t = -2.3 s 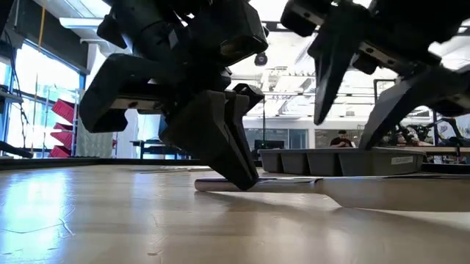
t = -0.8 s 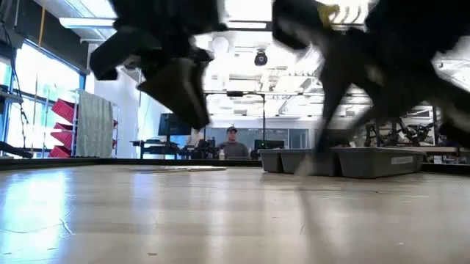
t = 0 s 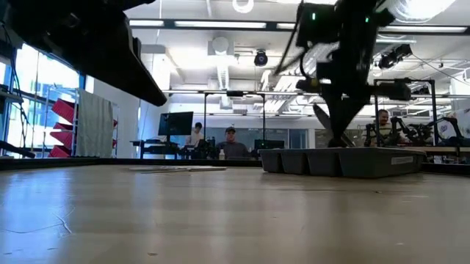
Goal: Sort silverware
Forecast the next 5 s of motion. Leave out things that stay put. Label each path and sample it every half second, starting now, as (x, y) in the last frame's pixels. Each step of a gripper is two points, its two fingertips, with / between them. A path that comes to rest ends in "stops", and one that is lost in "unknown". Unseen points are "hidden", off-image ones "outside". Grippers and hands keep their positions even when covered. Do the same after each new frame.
silver table knife: (185, 170) (185, 170) (185, 170) (185, 170) (185, 170) (189, 170) (198, 174) (243, 190) (347, 212) (352, 209) (347, 202)
robot's left gripper: (166, 103)/(165, 103) (166, 104)/(165, 105) (167, 104)/(166, 104) (169, 131)/(170, 133) (188, 156)/(190, 158) (187, 163)/(188, 164) (186, 182)/(186, 182) (229, 141)/(229, 141) (229, 152)/(229, 152) (305, 221)/(305, 221) (313, 228)/(313, 228)
robot's right gripper: (336, 136)/(336, 136) (354, 163)/(354, 163) (355, 161)/(352, 160) (333, 123)/(323, 119) (294, 58)/(287, 67) (303, 49)/(296, 59) (309, 40)/(303, 51) (310, 53)/(304, 63) (357, 158)/(351, 176) (325, 157)/(333, 181) (302, 194)/(313, 219)

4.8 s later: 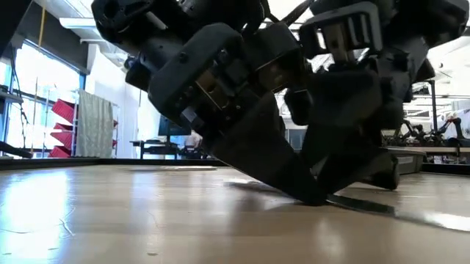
silver table knife: (360, 205) (327, 197) (332, 190) (338, 182) (329, 177) (324, 174) (318, 171) (328, 173) (328, 169) (326, 164) (323, 158)
robot's left gripper: (313, 230)/(313, 230) (311, 222)/(311, 222) (301, 197)/(301, 197) (268, 157)/(268, 157) (215, 172)/(214, 173) (230, 174)/(226, 181) (222, 196)/(222, 197) (217, 201)/(217, 202) (224, 198)/(224, 198) (229, 196)/(229, 196) (225, 175)/(220, 180)
robot's right gripper: (309, 195)/(321, 220) (306, 190)/(311, 215) (309, 187)/(312, 213) (334, 206)/(334, 207) (337, 191)/(337, 191) (335, 190)/(335, 190) (338, 190)/(338, 190) (395, 144)/(345, 136) (324, 156)/(299, 140) (318, 194)/(299, 183) (285, 176)/(283, 175)

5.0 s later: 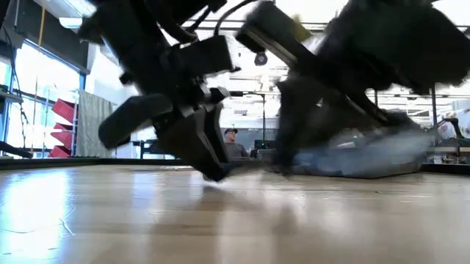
silver table knife: (323, 158) (329, 145) (335, 131) hidden hidden hidden hidden hidden hidden hidden hidden
robot's left gripper: (225, 175)/(220, 180) (186, 113)/(184, 119) (187, 116)/(185, 122) (190, 115)/(189, 122) (190, 116)/(189, 122) (187, 118)/(185, 125) (189, 119)/(187, 125) (190, 119)/(188, 125) (189, 122)/(186, 128) (186, 123)/(183, 129) (153, 150)/(153, 154)
robot's right gripper: (285, 176)/(283, 175) (269, 93)/(269, 93) (327, 114)/(327, 114) (363, 155)/(363, 155) (354, 142)/(344, 138) (355, 150)/(343, 148) (361, 175)/(354, 174) (357, 154)/(357, 154) (353, 160)/(351, 160) (346, 138)/(336, 135) (261, 55)/(256, 60)

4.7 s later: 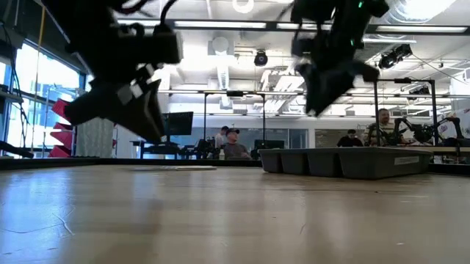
silver table knife: (175, 169) (175, 169) (175, 169) (183, 171) (190, 173) (185, 175) (183, 175) (189, 174) (229, 152) (294, 129) (345, 125)
robot's left gripper: (166, 135)/(163, 142) (161, 166)/(162, 169) (180, 164)/(184, 165) (184, 183)/(188, 183) (193, 182)/(194, 182) (196, 176)/(196, 175) (195, 175)/(195, 175) (198, 173)/(198, 173) (188, 103)/(187, 100) (176, 68)/(176, 66) (177, 79)/(177, 77)
robot's right gripper: (315, 117)/(308, 115) (246, 45)/(241, 51) (242, 109)/(240, 109) (243, 111)/(240, 111) (243, 112)/(240, 112) (242, 149)/(239, 147) (216, 175)/(216, 173) (200, 186)/(200, 185) (234, 178)/(234, 178) (334, 98)/(334, 98) (356, 117)/(356, 117)

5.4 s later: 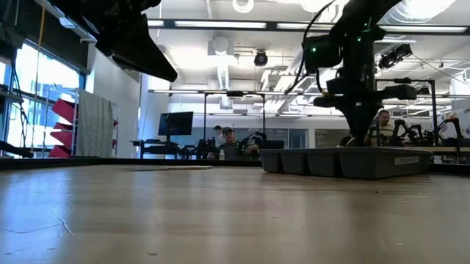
silver table knife: (170, 168) (170, 168) (170, 168) (170, 168) (167, 169) (162, 171) (166, 176) (199, 189) (211, 189) (216, 190) (221, 190)
robot's left gripper: (177, 79)/(177, 77) (176, 79)/(177, 78) (166, 109)/(168, 108) (149, 130)/(152, 131) (149, 149)/(149, 149) (153, 173)/(153, 173) (157, 177)/(157, 177) (182, 150)/(182, 150) (179, 167)/(179, 167) (196, 198)/(196, 198) (211, 220)/(211, 220)
robot's right gripper: (359, 141)/(358, 141) (365, 137)/(355, 136) (315, 88)/(310, 92) (234, 50)/(231, 56) (225, 140)/(224, 139) (222, 136)/(220, 134) (220, 136)/(219, 134) (225, 145)/(228, 151) (261, 171)/(262, 180) (261, 174)/(266, 194) (225, 189)/(239, 216)

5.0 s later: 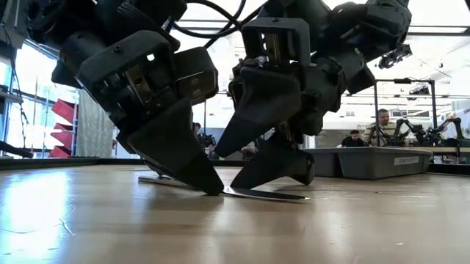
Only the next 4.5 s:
silver table knife: (221, 190) (210, 185) (201, 181) (197, 180) (194, 179) (192, 178) (193, 178) (194, 178) (199, 177) (206, 175)
robot's left gripper: (211, 220)/(211, 220) (216, 217)/(216, 217) (222, 207)/(222, 207) (224, 204)/(224, 204) (216, 88)/(216, 88) (162, 149)/(153, 148) (150, 177)/(140, 178) (143, 196)/(141, 197) (146, 195)/(145, 195) (152, 192)/(152, 192)
robot's right gripper: (225, 189)/(239, 216) (214, 178)/(227, 207) (207, 164)/(211, 193) (245, 221)/(242, 221) (247, 221)/(247, 221) (244, 219)/(244, 219) (243, 218)/(243, 218) (243, 218)/(243, 218) (241, 192)/(240, 192) (294, 115)/(257, 101)

